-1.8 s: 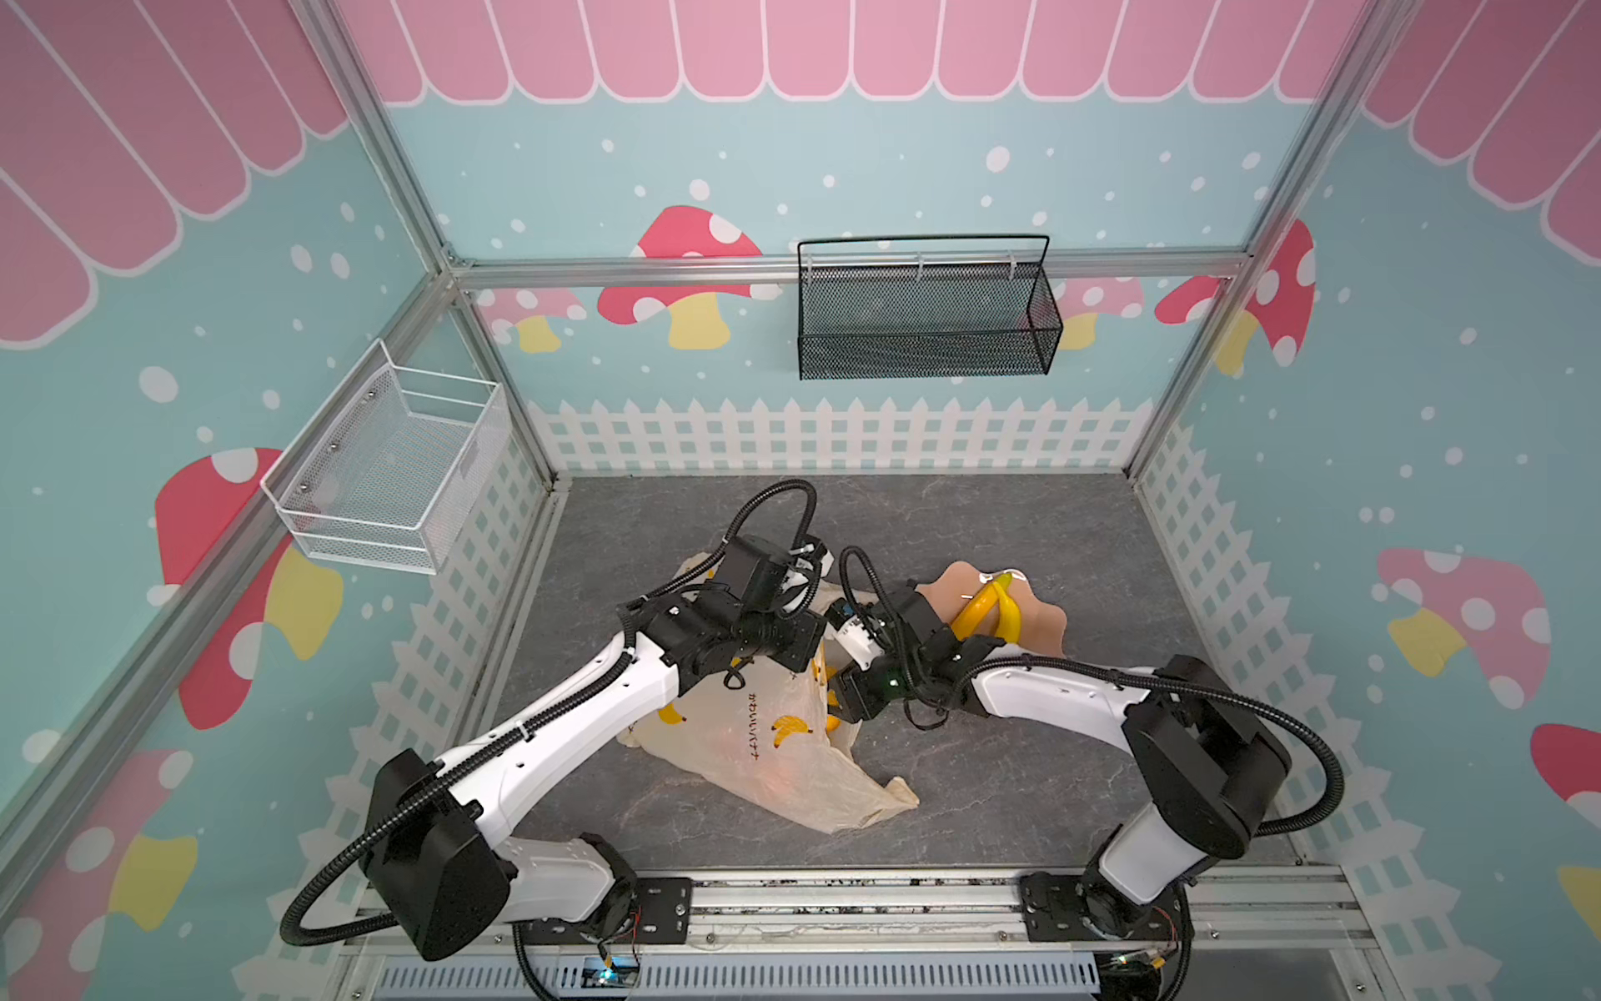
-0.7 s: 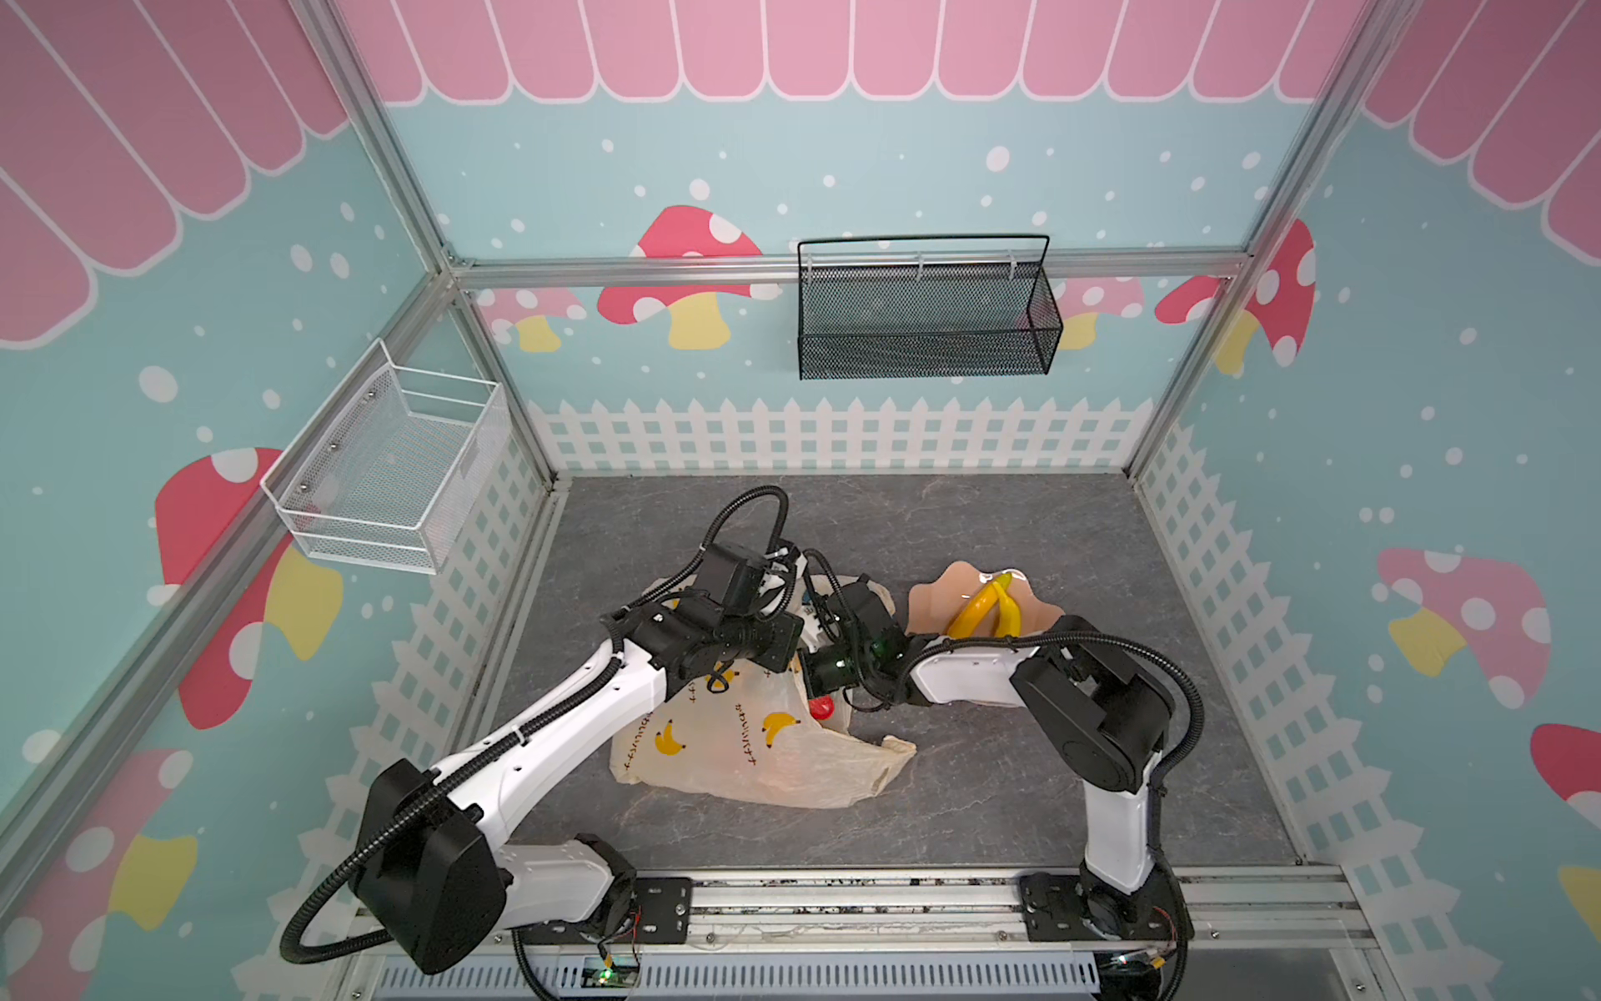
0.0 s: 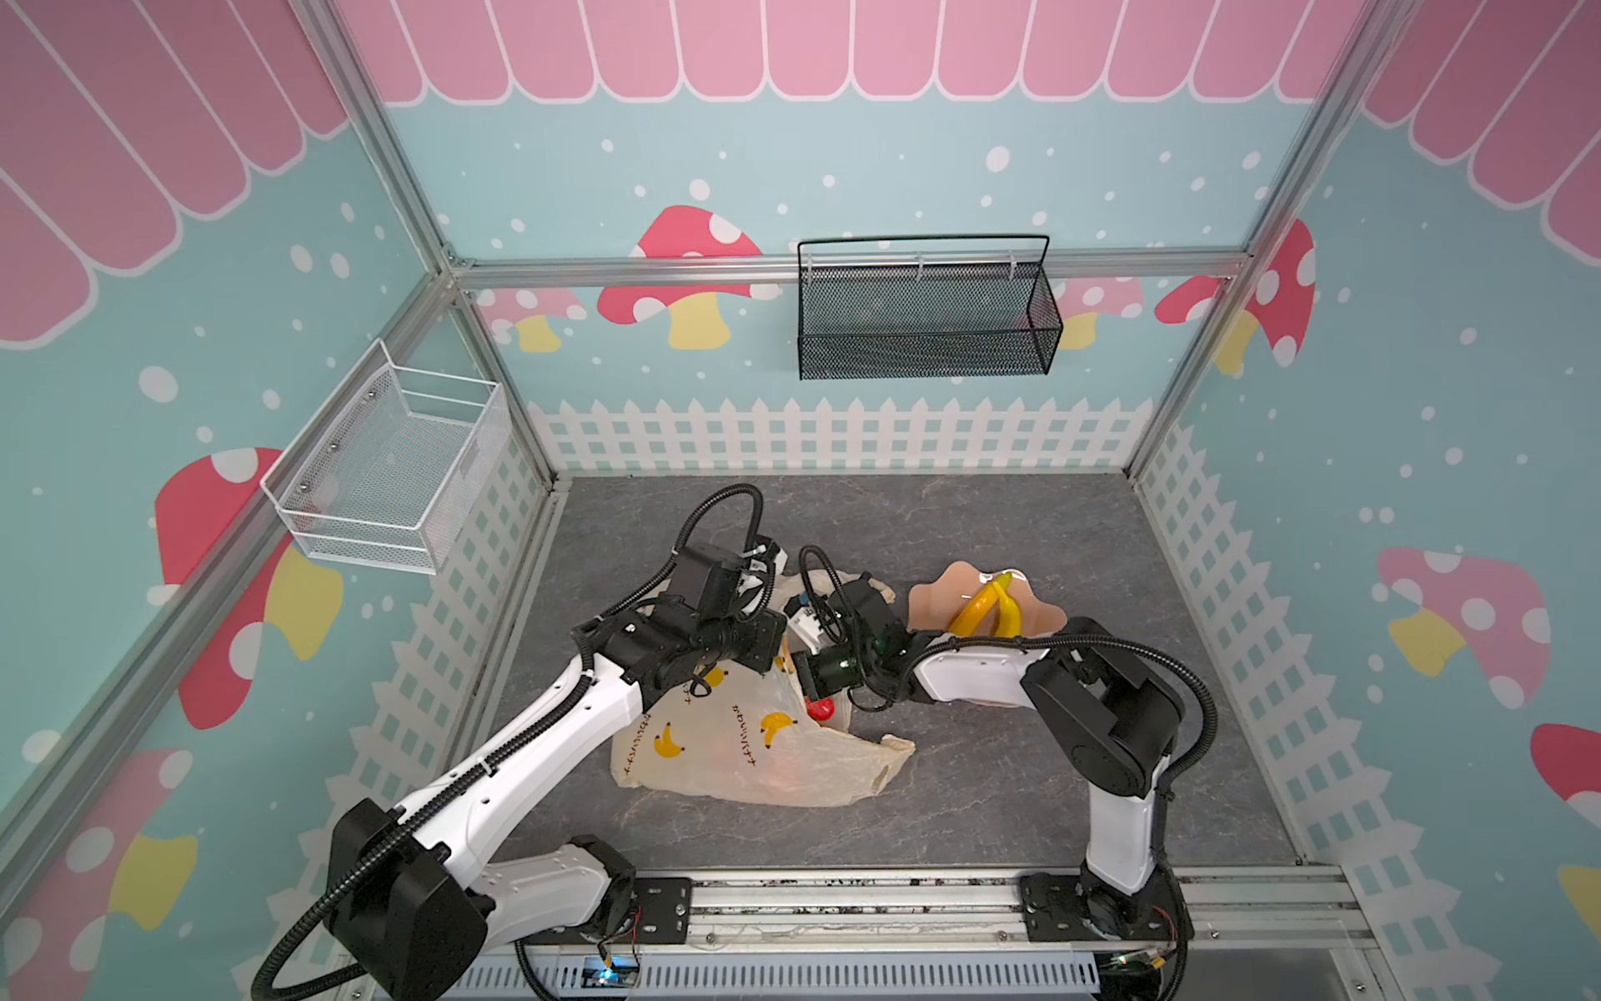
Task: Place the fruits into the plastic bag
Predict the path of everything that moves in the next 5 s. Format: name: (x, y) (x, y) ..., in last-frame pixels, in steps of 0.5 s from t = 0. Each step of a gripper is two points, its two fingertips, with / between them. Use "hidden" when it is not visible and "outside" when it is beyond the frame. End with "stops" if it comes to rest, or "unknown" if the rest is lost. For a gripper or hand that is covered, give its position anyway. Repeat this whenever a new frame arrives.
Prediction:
banana-print plastic bag: (745, 703) (743, 696) (745, 696) (744, 698) (743, 696) (744, 693) (745, 691) (752, 687) (760, 683) stops
small red fruit: (821, 708) (816, 698) (811, 698) (809, 698) (808, 698) (807, 698) (804, 698) (800, 696) stops
robot's left gripper: (784, 626)/(784, 626) (774, 631)/(774, 631) (771, 630)/(771, 630) (765, 626)/(765, 626) (755, 632)/(755, 632) (746, 633)/(746, 633) (747, 639)/(747, 639) (755, 636)/(755, 636) stops
robot's right gripper: (745, 695)/(773, 687) (742, 688)/(760, 680) (744, 685)/(768, 682) (735, 681)/(769, 683) (734, 673)/(766, 676) (745, 648)/(775, 652) (771, 625)/(800, 632) (813, 630)/(852, 634) (826, 664)/(865, 669) (834, 713)/(867, 714) (862, 713)/(900, 715)

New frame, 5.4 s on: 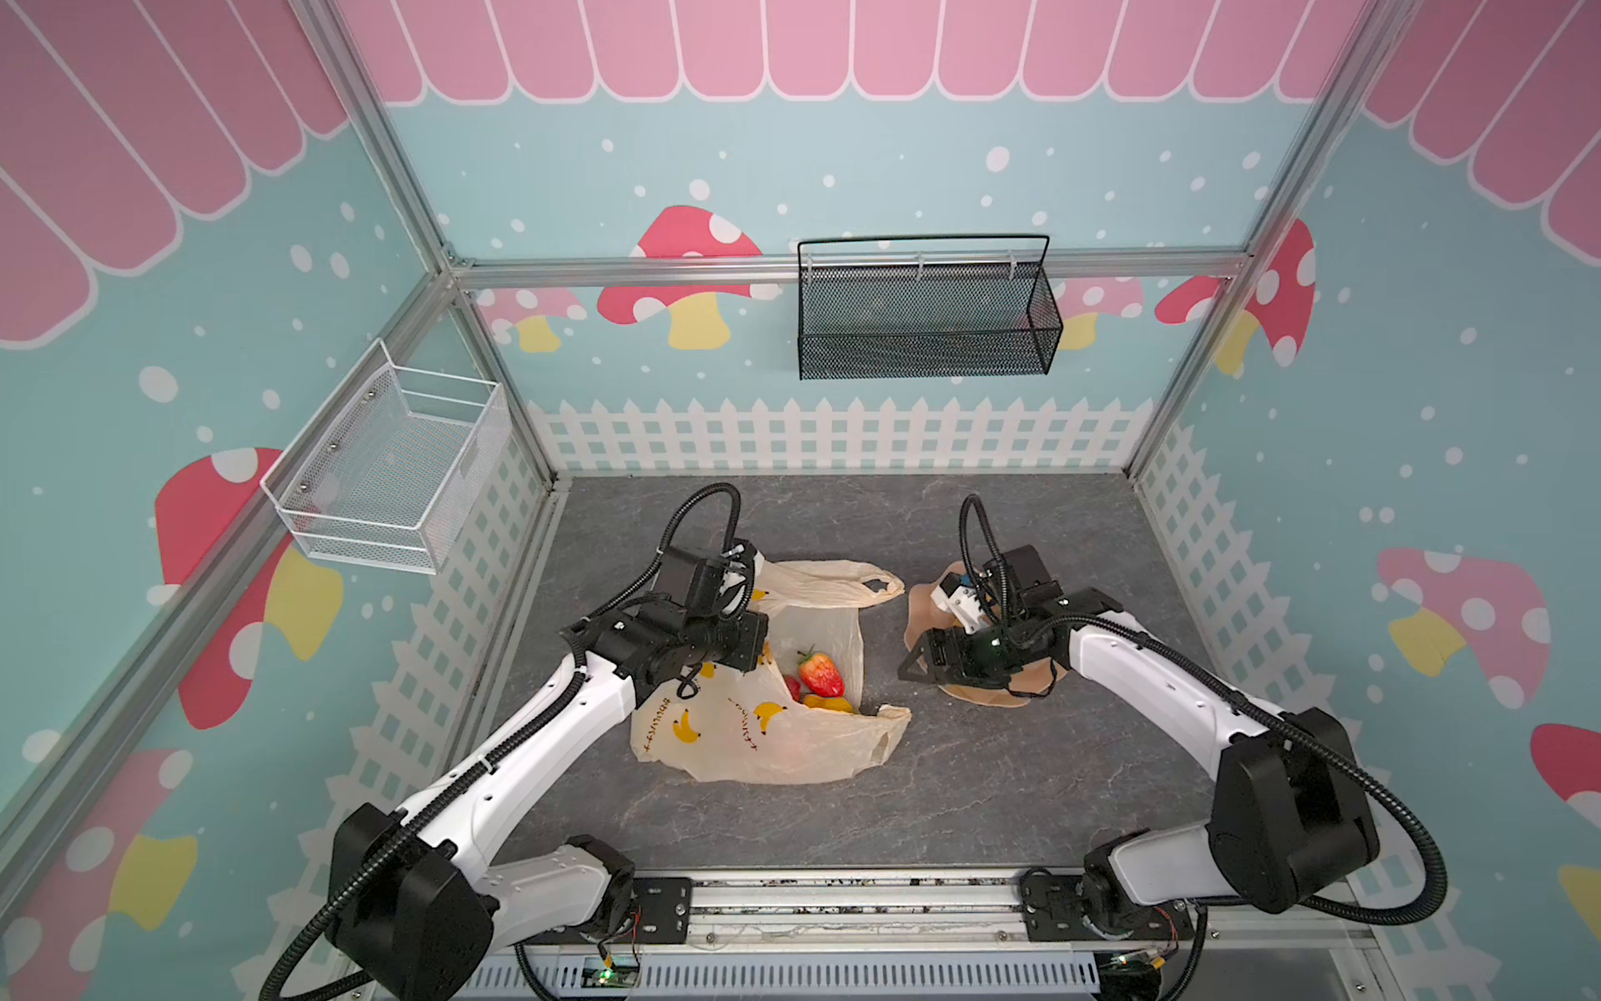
golden yellow banana: hidden hidden (971, 621) (971, 621) (971, 621) (964, 611) (956, 578) (958, 555) (927, 619) (909, 652) (876, 676)
robot's right gripper: (901, 674)/(945, 679) (945, 624)/(993, 637) (945, 623)/(987, 637) (947, 618)/(983, 631) (950, 620)/(979, 631) (951, 615)/(967, 621) (943, 581)/(956, 587) (943, 553)/(955, 557) (908, 626)/(920, 622) (901, 653)/(913, 644) (867, 685)/(878, 672)

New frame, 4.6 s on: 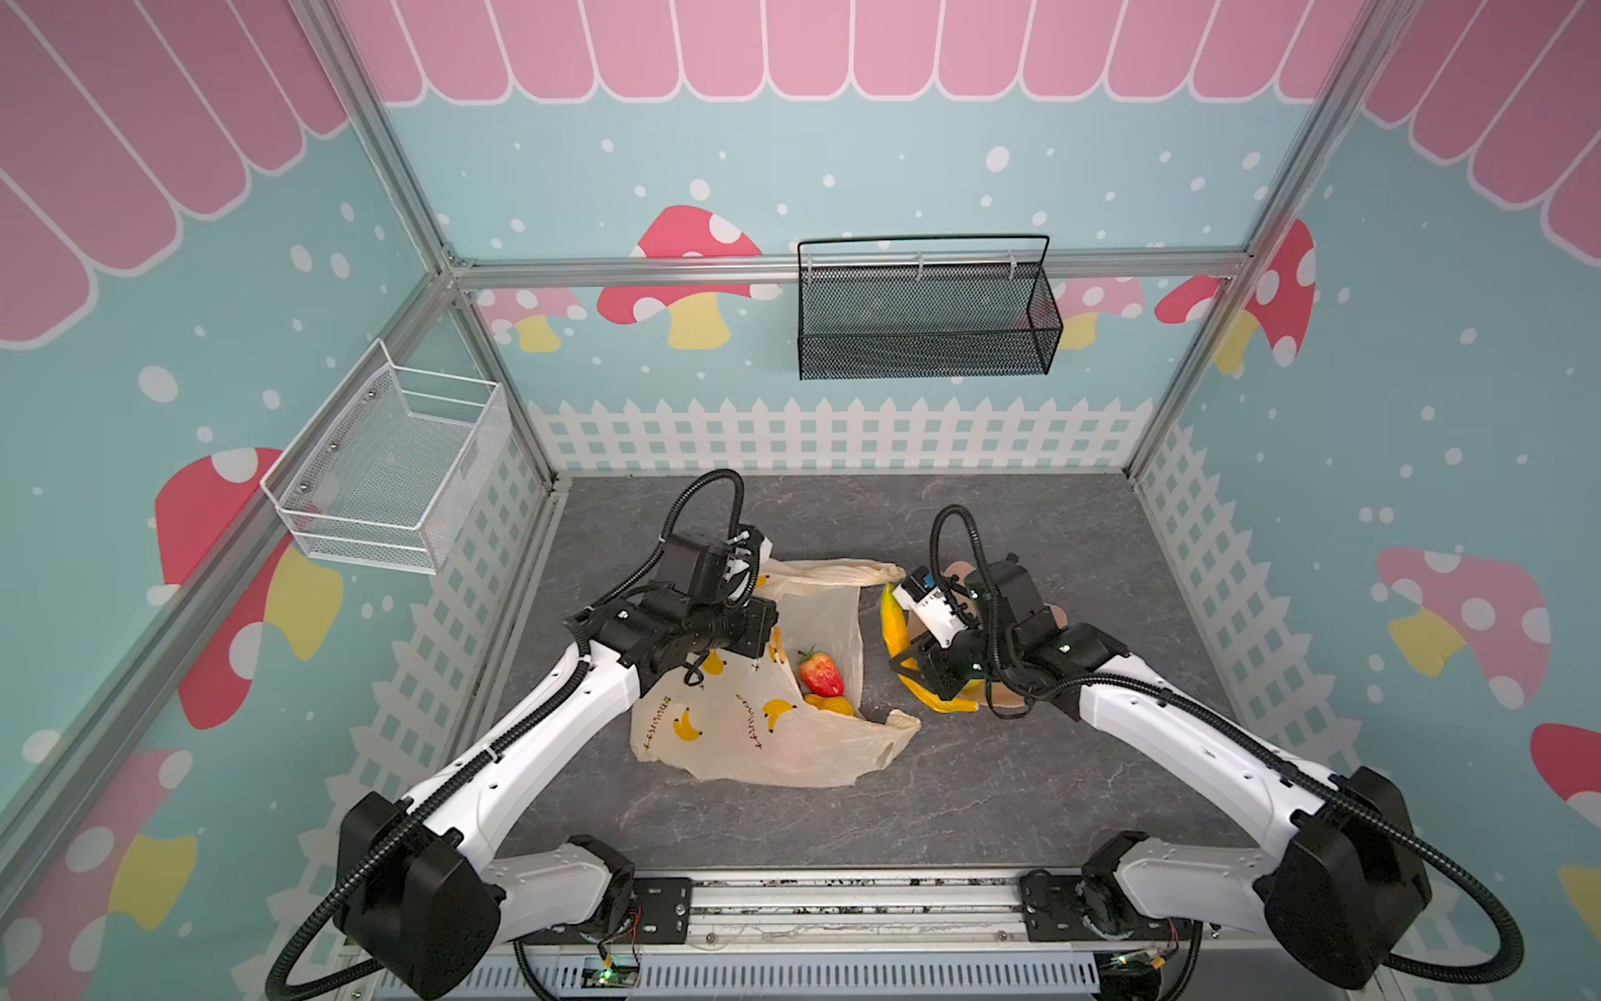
golden yellow banana: (906, 658) (866, 674) (834, 671) (811, 673) (793, 671) (780, 671) hidden hidden hidden hidden hidden
robot's right gripper: (893, 664)/(904, 653) (858, 680)/(868, 666) (823, 674)/(833, 661) (799, 676)/(809, 666) (769, 670)/(779, 664) (745, 670)/(754, 668) (725, 695)/(743, 694) (729, 694)/(752, 695) (752, 658)/(782, 656) (790, 676)/(831, 668) (835, 647)/(884, 641)

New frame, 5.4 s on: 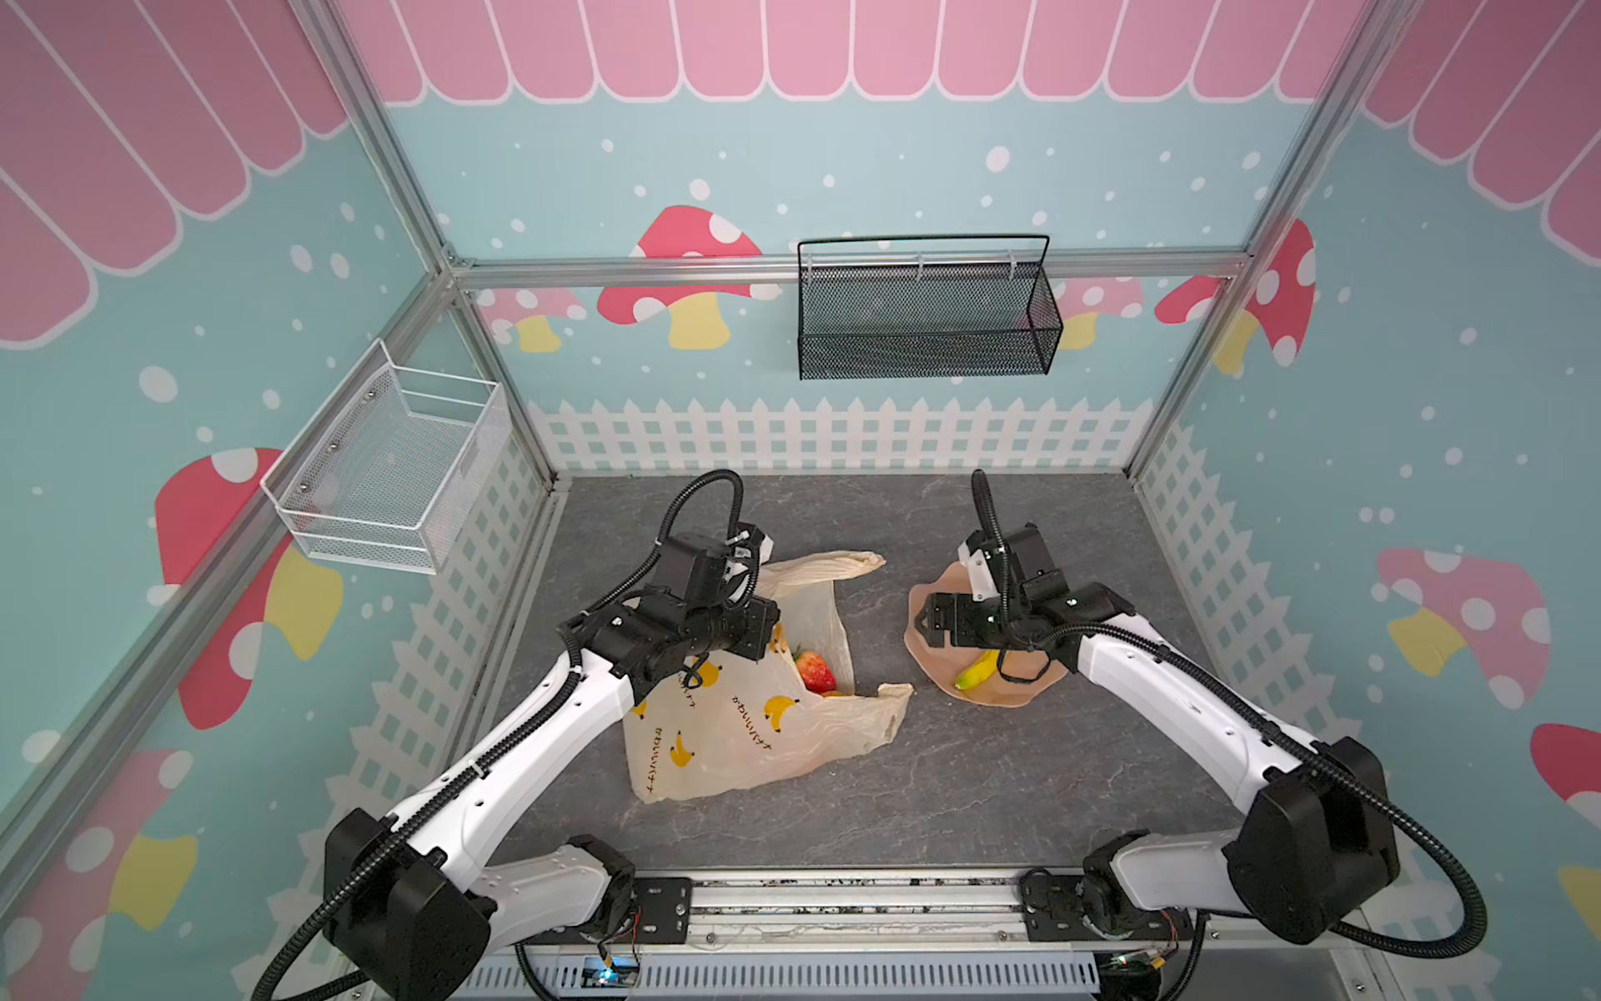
green-tipped yellow banana: (1001, 638) (1001, 638) (1000, 638) (988, 636) (986, 611) (988, 581) (963, 582) (908, 614) (891, 636) (856, 626) (852, 649)
robot's right gripper: (919, 623)/(976, 625) (974, 641)/(1022, 642) (976, 652)/(1014, 654) (976, 657)/(1003, 658) (982, 627)/(1001, 628) (987, 585)/(1005, 584) (959, 590)/(976, 584) (900, 626)/(914, 615) (885, 645)/(899, 635) (844, 636)/(857, 625) (846, 665)/(859, 654)

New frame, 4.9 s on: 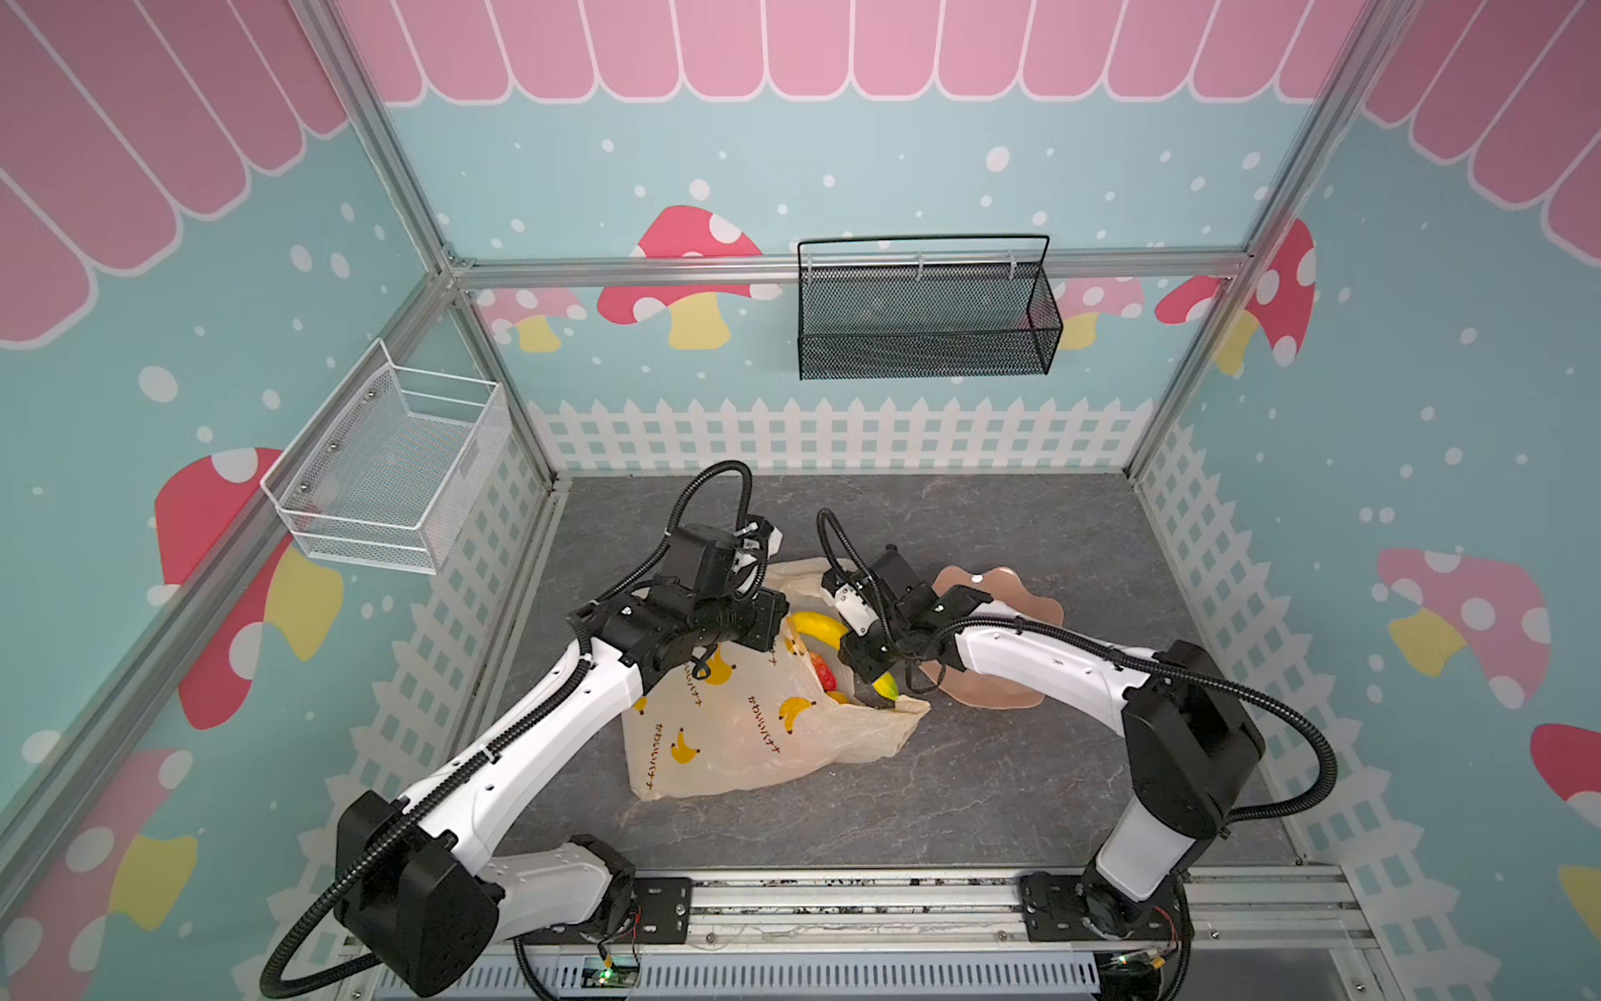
green-tipped yellow banana: (850, 646) (857, 663) (834, 665) (805, 663) hidden hidden hidden hidden hidden hidden hidden
robot's right gripper: (842, 657)/(855, 646) (853, 676)/(866, 665) (830, 681)/(842, 670) (782, 674)/(793, 666) (748, 677)/(759, 674) (721, 689)/(739, 692) (722, 692)/(756, 696) (763, 665)/(806, 658) (857, 627)/(909, 627) (894, 694)/(941, 709) (891, 693)/(919, 707)

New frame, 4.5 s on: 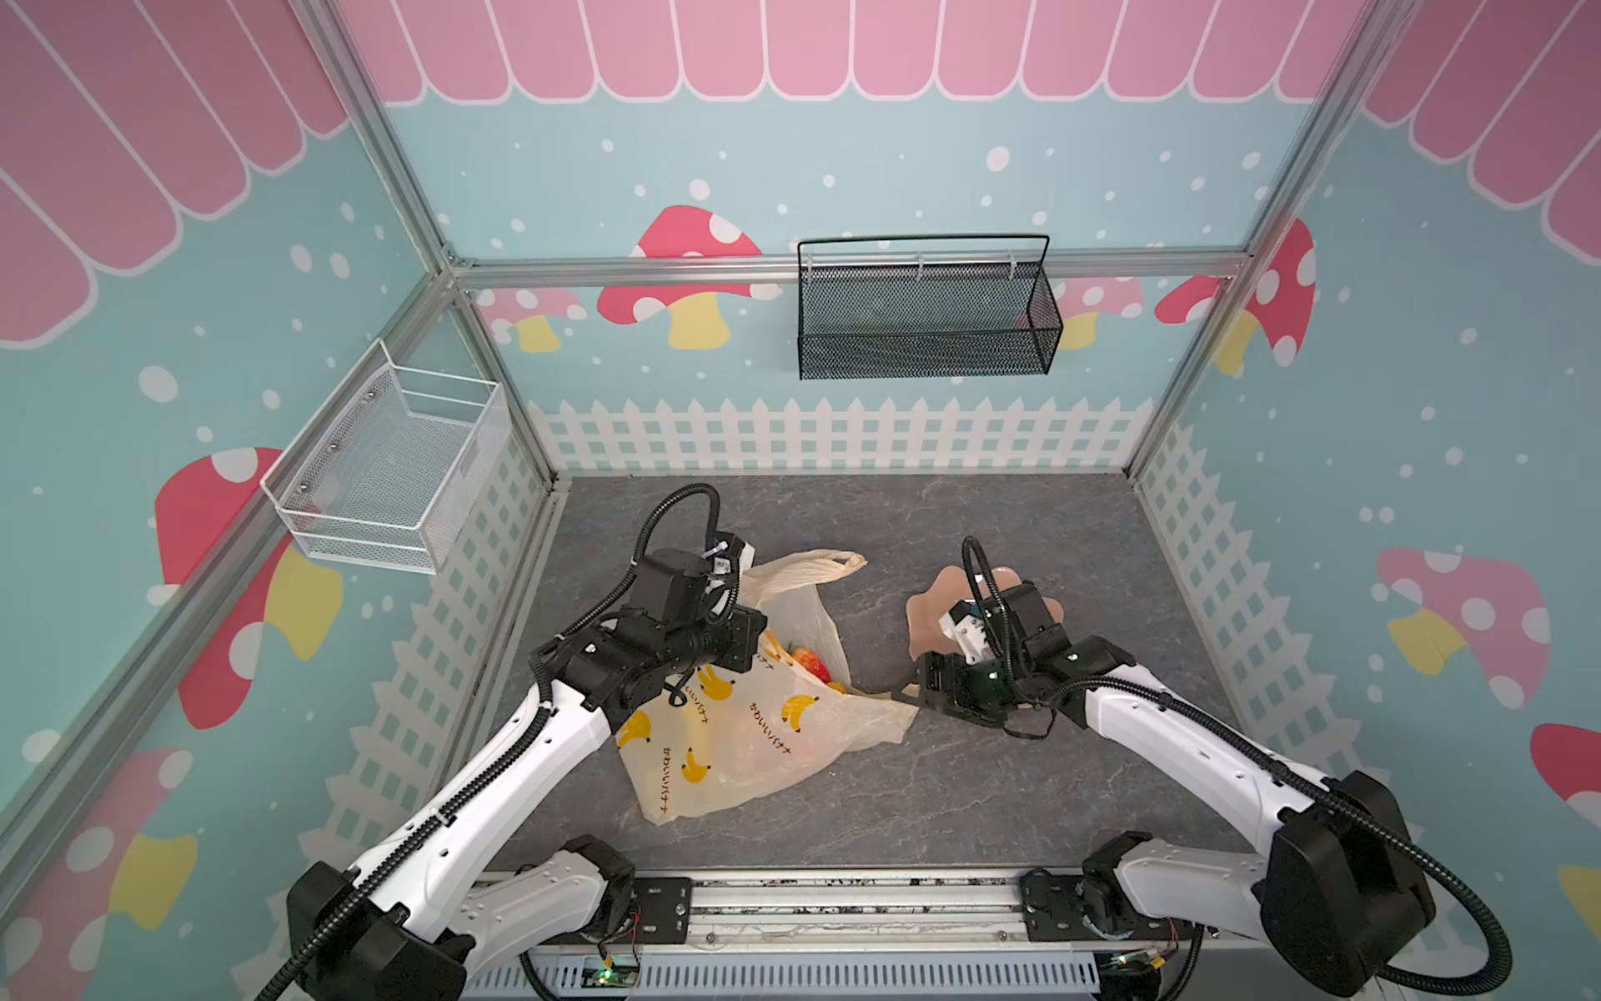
banana-print plastic bag: (745, 693) (745, 693) (745, 693) (735, 696) (733, 696) (733, 696) (733, 696) (756, 668) (760, 586) (762, 521) (771, 558)
red strawberry: (808, 666) (809, 666) (810, 666) hidden hidden hidden hidden (825, 651) (798, 580) (772, 534) (764, 558)
orange fruit: (836, 691) (836, 692) (836, 693) (838, 693) (838, 693) (838, 693) (838, 693) (845, 674) (807, 596) (780, 558) hidden
robot's left gripper: (764, 622)/(764, 622) (764, 622)/(764, 622) (756, 615)/(779, 621) (768, 538)/(822, 557) (833, 555)/(878, 588) (833, 548)/(866, 585) (832, 545)/(837, 552) (794, 480)/(794, 480) (708, 434)/(708, 434) (704, 397)/(704, 397) (694, 498)/(694, 498)
robot's right gripper: (894, 694)/(941, 709) (891, 693)/(919, 707) (900, 701)/(902, 701) (900, 701)/(902, 701) (901, 703)/(903, 704) (903, 703)/(904, 704) (905, 704)/(907, 704) (891, 647)/(893, 647) (851, 486)/(852, 487) (838, 449)/(839, 449) (868, 469)/(870, 469)

